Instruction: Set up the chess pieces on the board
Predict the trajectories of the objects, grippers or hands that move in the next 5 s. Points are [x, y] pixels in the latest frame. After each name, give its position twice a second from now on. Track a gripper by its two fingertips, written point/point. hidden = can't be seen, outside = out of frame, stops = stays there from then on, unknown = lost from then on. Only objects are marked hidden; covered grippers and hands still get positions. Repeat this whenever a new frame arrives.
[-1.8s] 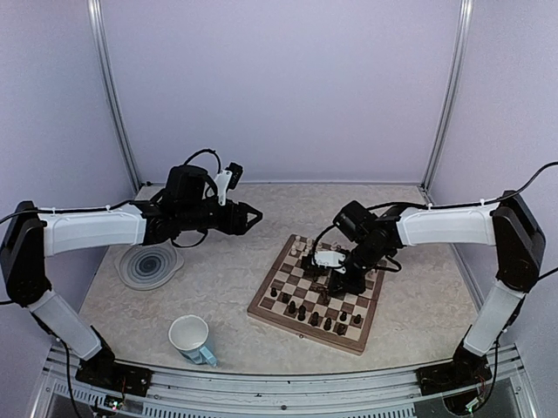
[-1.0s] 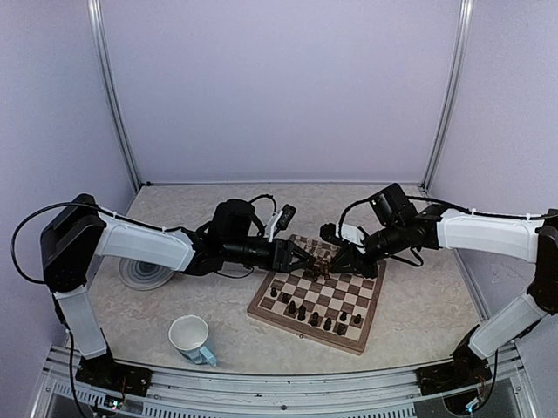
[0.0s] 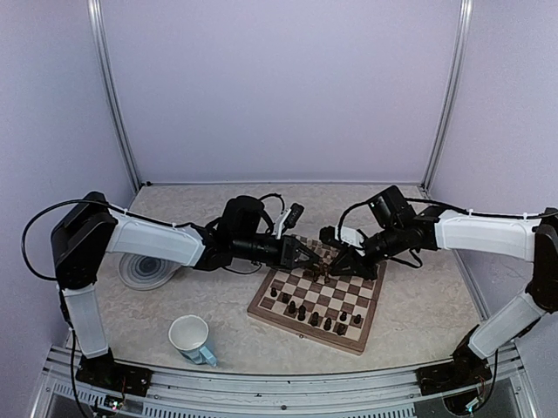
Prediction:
dark chess pawn: [326, 273] hidden hidden hidden hidden hidden hidden hidden [296, 299] stops
small dark chess piece: [316, 272] [328, 272] [340, 273] [341, 274] [341, 272] [346, 266] [346, 266] [346, 266] [346, 266] [344, 253] [340, 235]
robot's left gripper: [315, 259]/[317, 259] [302, 247]/[305, 248] [307, 274]/[309, 277] [305, 276]/[307, 279] [298, 274]/[300, 277] [298, 290]/[300, 293] [297, 296]/[299, 299] [297, 298]/[299, 301] [297, 293]/[301, 300] [300, 272]/[306, 280] [316, 225]/[332, 231]
robot's right gripper: [332, 272]/[332, 269] [334, 274]/[334, 271] [344, 271]/[345, 269] [347, 274]/[348, 271] [346, 272]/[347, 269] [352, 265]/[352, 263] [352, 264]/[353, 262] [352, 264]/[353, 262] [352, 264]/[353, 262] [352, 264]/[352, 261] [342, 235]/[343, 232]

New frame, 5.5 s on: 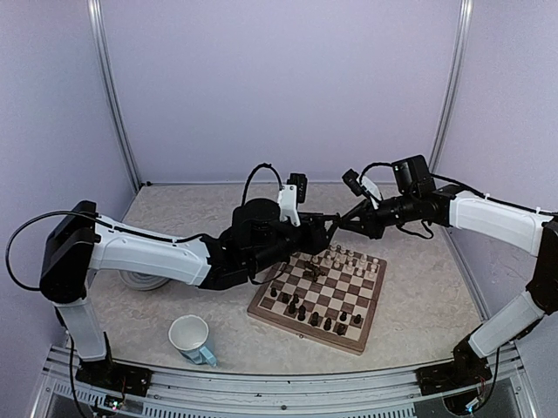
small dark chess piece: [337, 219] [337, 218] [336, 218] [337, 218] [342, 220] [347, 222] stops
dark chess rook: hidden hidden hidden hidden hidden [267, 273] [254, 297] [257, 304] [264, 301] stops
robot's left gripper: [323, 217]/[339, 219] [328, 221]/[341, 221] [327, 221]/[338, 221] [330, 227]/[337, 226] [322, 231]/[325, 231] [273, 262]/[277, 263] [245, 301]/[249, 303] [254, 305]/[257, 307] [260, 303]/[264, 304] stops
robot's right gripper: [341, 224]/[342, 222] [340, 222]/[341, 221] [340, 222]/[341, 220] [339, 222]/[340, 221] [342, 226]/[344, 224] [351, 229]/[353, 227] stops

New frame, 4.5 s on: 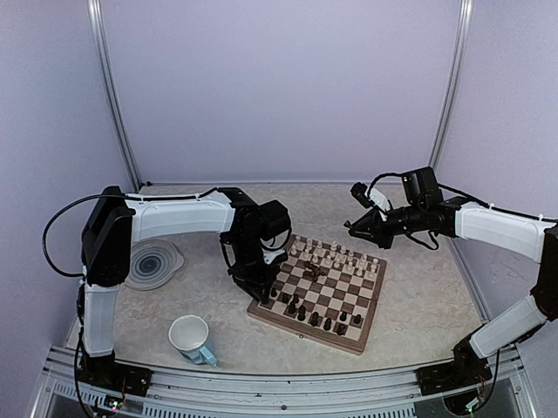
small dark chess piece: [348, 225] [348, 225] [348, 226] [346, 230] [321, 238] [320, 234] [321, 234] [323, 235] [327, 217] [332, 199] [334, 193]
robot's left gripper: [260, 300]/[266, 302] [260, 299]/[267, 302] [262, 299]/[269, 302] [261, 269]/[274, 274] [305, 205]/[320, 204] [317, 225]/[327, 223] [319, 229]/[326, 228] [321, 235]/[325, 234] [318, 228]/[321, 227] [327, 192]/[328, 189] [329, 194]/[329, 190]
robot's right gripper: [351, 231]/[352, 229] [351, 231]/[353, 229] [352, 232]/[353, 230] [349, 237]/[350, 234] [326, 244]/[326, 241] [325, 240]/[325, 237] [326, 241]/[325, 238] [326, 241]/[325, 238] [352, 201]/[352, 189] [349, 196]/[344, 184] [336, 199]/[332, 191]

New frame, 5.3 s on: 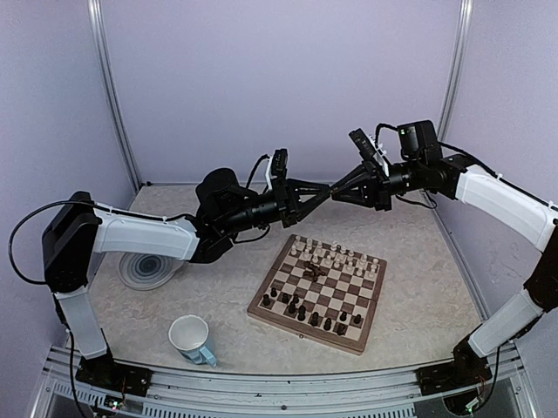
small dark chess piece: [332, 192] [334, 199] [345, 257] [357, 314] [357, 332] stops
robot's left gripper: [328, 193]/[328, 190] [303, 197]/[323, 186] [203, 165]/[238, 168] [194, 170]/[228, 178] [196, 176]/[229, 185] [197, 175]/[230, 184] [198, 176]/[231, 184] [201, 178]/[233, 187] [201, 176]/[234, 185] [226, 187]/[255, 201] [241, 195]/[267, 209]
robot's right gripper: [332, 196]/[331, 193] [339, 202]/[339, 199] [338, 291]/[337, 287] [364, 335]/[362, 331] [360, 330]/[359, 327] [358, 329]/[357, 326] [357, 331]/[356, 328] [357, 334]/[354, 327] [356, 336]/[353, 328] [344, 278]/[342, 267] [327, 276]/[328, 267]

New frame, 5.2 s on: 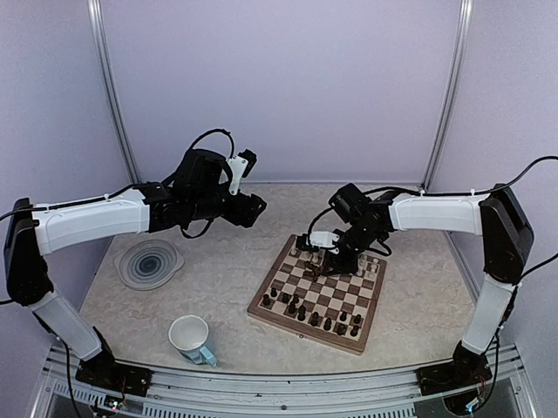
dark brown chess piece: [310, 266] [310, 266] [310, 276] [311, 268] [307, 260] [308, 260] [294, 249] [281, 288] [278, 306] stops
robot's left gripper: [239, 193]/[265, 206] [240, 193]/[265, 206] [244, 197]/[269, 207] [268, 237]/[284, 238] [290, 260]/[302, 261] [304, 261]/[307, 261] [290, 247]/[292, 247] [276, 285]/[278, 287] [276, 304]/[278, 306] stops
robot's right gripper: [324, 274]/[325, 266] [322, 278]/[323, 271] [326, 280]/[326, 278] [323, 273]/[324, 271] [321, 269]/[321, 267] [321, 270]/[321, 267] [322, 273]/[322, 270] [322, 278]/[322, 275] stops

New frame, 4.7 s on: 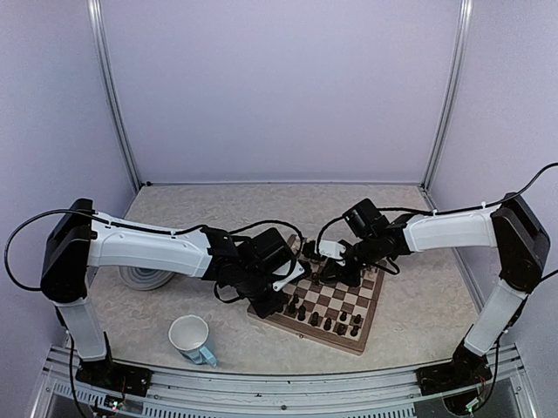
tall dark chess piece: [316, 278] [316, 278] [316, 278] [316, 278] [316, 267] [316, 249] [316, 244] [317, 240] [322, 260] [329, 300] [329, 300]
robot's left gripper: [278, 305]/[280, 307] [279, 303]/[280, 305] [278, 302]/[280, 305] [275, 299]/[282, 310] [280, 264]/[293, 279] [289, 237]/[302, 245] [296, 249]/[305, 258] [312, 242]/[320, 250] [318, 248]/[322, 251] [305, 250]/[314, 255] [319, 253]/[326, 256]
robot's right gripper: [322, 279]/[322, 277] [322, 279]/[322, 277] [321, 279]/[322, 277] [321, 279]/[322, 277] [323, 276]/[323, 274] [323, 250]/[323, 248] [324, 245]/[324, 242] [324, 242]/[324, 240] [324, 242]/[323, 240] [330, 258]/[330, 256] [332, 265]/[332, 262]

